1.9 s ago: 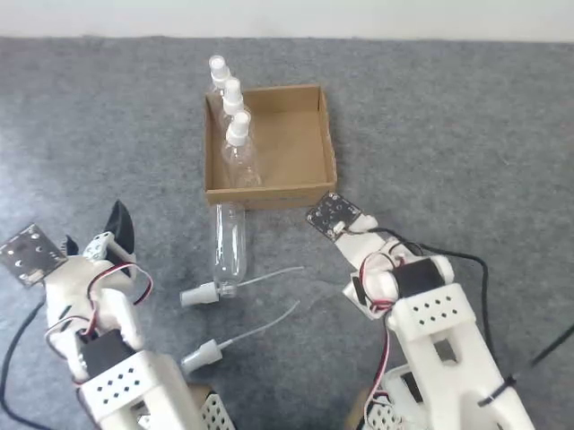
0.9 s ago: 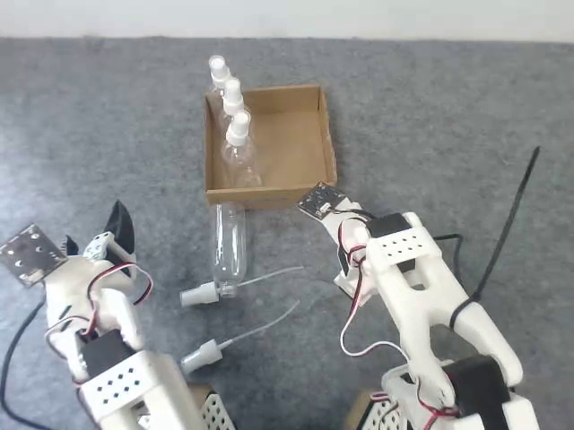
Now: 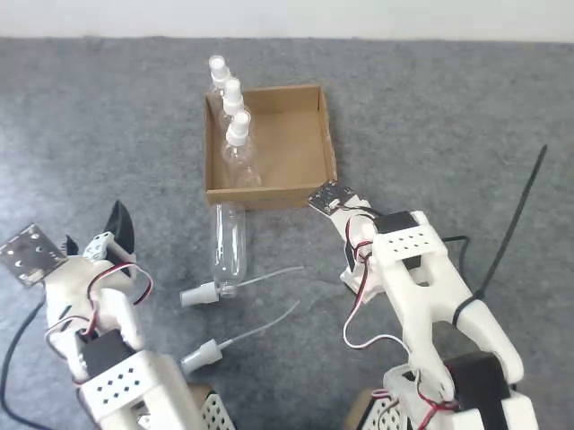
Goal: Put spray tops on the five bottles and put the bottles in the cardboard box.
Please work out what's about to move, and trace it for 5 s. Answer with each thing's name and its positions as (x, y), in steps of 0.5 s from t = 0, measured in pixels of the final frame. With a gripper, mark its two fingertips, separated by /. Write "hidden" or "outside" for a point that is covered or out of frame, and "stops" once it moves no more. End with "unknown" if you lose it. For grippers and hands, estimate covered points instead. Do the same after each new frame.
clear plastic bottle: hidden hidden hidden hidden hidden (366, 262) (369, 261) (377, 251) (378, 240) stops
left gripper: (67, 235)/(118, 200) (67, 235)/(118, 200) (69, 237)/(119, 202) (69, 237)/(119, 202) (69, 237)/(119, 202) (69, 237)/(119, 202) (86, 234)/(139, 205) (127, 235)/(183, 223) (159, 247)/(211, 258) (172, 263)/(213, 293) (178, 276)/(216, 310)
right gripper: (360, 291)/(397, 272) (360, 291)/(397, 272) (346, 271)/(384, 252) (343, 267)/(381, 248) (340, 263)/(378, 245) (336, 259)/(376, 241) (336, 253)/(376, 235) (347, 238)/(386, 222) (350, 233)/(389, 219) stops

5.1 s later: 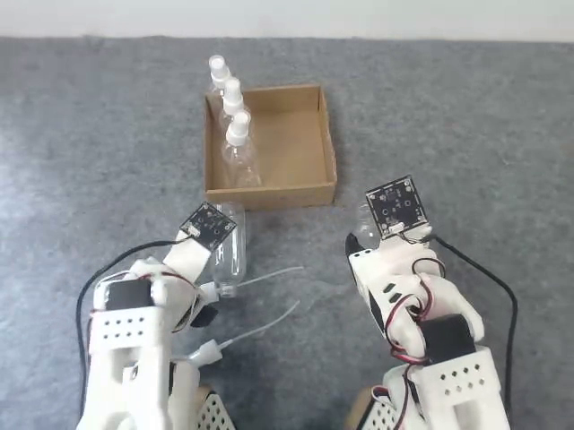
clear plastic bottle: (229, 247) (231, 247) (234, 247) (236, 247) (237, 247) (239, 247) (240, 247) (239, 247) (239, 247) (239, 247) (244, 246)
left gripper: (179, 279)/(217, 313) (168, 271)/(192, 296) (164, 264)/(181, 283) (167, 265)/(189, 287) (164, 274)/(196, 296) (163, 281)/(201, 281) (162, 288)/(205, 269) (163, 290)/(204, 267) (161, 288)/(204, 262) (156, 281)/(209, 248) (163, 283)/(206, 257)

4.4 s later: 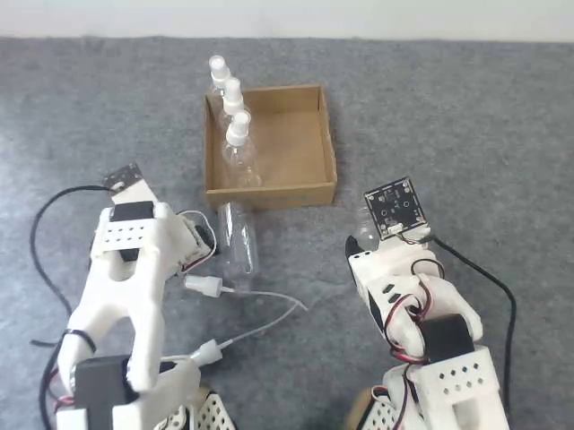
clear plastic bottle: (239, 247) (243, 247) (247, 246) stops
white spray top with tube: (225, 289) (222, 296) (218, 303) (212, 309) (196, 306) (181, 303) (173, 310) (168, 320) (163, 329) (163, 329) (161, 322)
left gripper: (154, 280)/(210, 246) (161, 282)/(207, 255) (168, 284)/(203, 264) (171, 282)/(199, 266) (157, 262)/(191, 243) (143, 242)/(184, 220) (126, 254)/(163, 240) (109, 273)/(138, 270) (91, 292)/(114, 301) (104, 313)/(121, 334) (113, 316)/(125, 342)

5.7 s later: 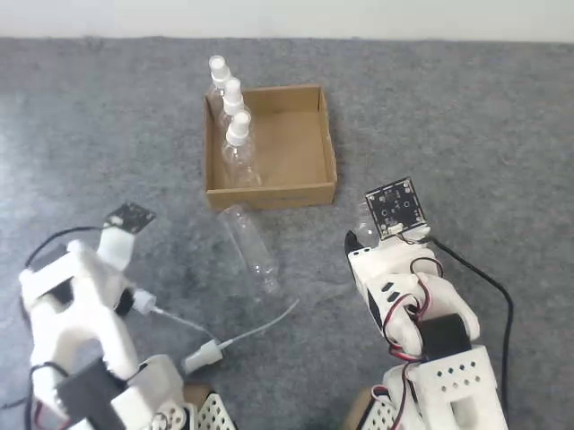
clear plastic bottle: (377, 236) (377, 236) (377, 236) (377, 236) (377, 236) (377, 236) (377, 236) (377, 236) (377, 236) (367, 246) (367, 246)
white spray top with tube: (160, 311) (177, 290) (172, 293) (171, 295) (170, 298) (160, 316) (165, 317) (170, 321) (158, 317) (146, 297) (129, 272)
white spray top with tube: (222, 346) (222, 346) (222, 346) (222, 346) (222, 346) (201, 361) (201, 361) (202, 362) (179, 363) (160, 363) (146, 355)
left gripper: (125, 287)/(120, 315) (135, 269)/(152, 268) (120, 272)/(159, 252) (117, 276)/(163, 253) (125, 286)/(159, 266) (137, 287)/(159, 275) (143, 288)/(161, 278) (148, 294)/(167, 283) (138, 285)/(157, 275) (125, 265)/(145, 254) (101, 233)/(123, 220)
right gripper: (349, 230)/(388, 217) (349, 230)/(388, 217) (349, 230)/(388, 217) (349, 230)/(388, 217) (349, 230)/(388, 217) (349, 230)/(388, 217) (349, 230)/(388, 217) (349, 230)/(388, 217) (349, 230)/(388, 217) (339, 239)/(378, 223) (338, 239)/(378, 223)

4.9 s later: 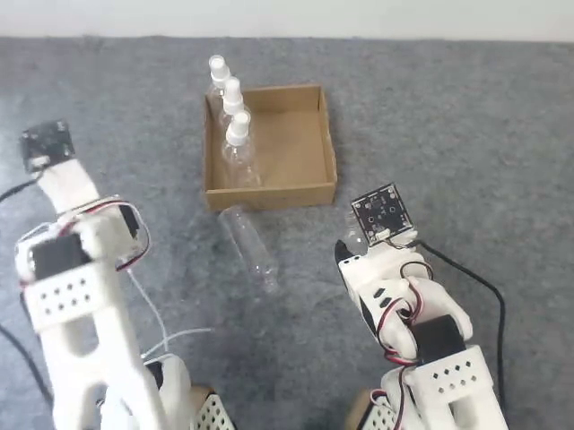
clear plastic bottle: (367, 246) (367, 246) (362, 245) (358, 244) (351, 244) (336, 248) (321, 250) (315, 251) (311, 253) (308, 255) (307, 256)
white spray top with tube: (130, 272) (126, 269) (130, 249) (141, 231) (173, 220) (179, 220) (184, 218) (187, 212) (189, 204) (191, 198) (194, 195)
white spray top with tube: (145, 355) (148, 357) (159, 357) (169, 357) stops
left gripper: (104, 237)/(126, 224) (88, 217)/(108, 203) (82, 203)/(103, 190) (85, 190)/(107, 178) (116, 182)/(138, 173) (118, 186)/(139, 175) (119, 186)/(137, 174) (120, 182)/(136, 169) (121, 176)/(136, 163) (123, 171)/(137, 158) (127, 168)/(141, 156)
right gripper: (338, 239)/(378, 223) (338, 239)/(378, 223) (334, 238)/(374, 222) (330, 237)/(369, 220) (324, 239)/(364, 219) (307, 244)/(344, 219) (290, 247)/(326, 219) (285, 249)/(319, 220) (281, 252)/(315, 222) (279, 255)/(312, 224) (277, 256)/(309, 225)

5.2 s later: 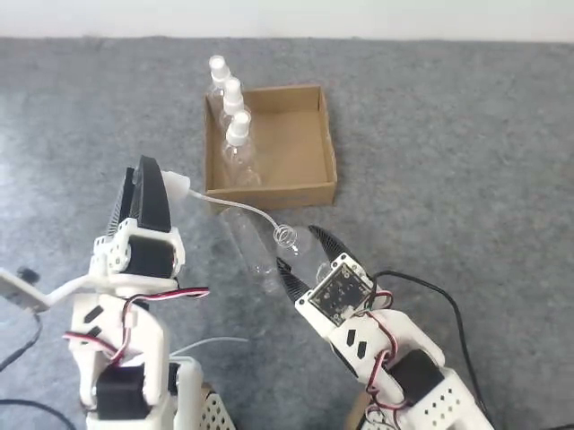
white spray top with tube: (195, 194) (212, 202) (229, 211) (247, 219) (265, 227) (281, 235) (288, 239) stops
left gripper: (128, 167)/(143, 155) (152, 170)/(168, 161) (175, 174)/(193, 167) (198, 177)/(218, 173) (224, 184)/(244, 182) (245, 192)/(266, 191) (257, 197)/(278, 198) (260, 200)/(285, 202) (253, 208)/(300, 216) (226, 211)/(280, 213) (189, 208)/(234, 196)

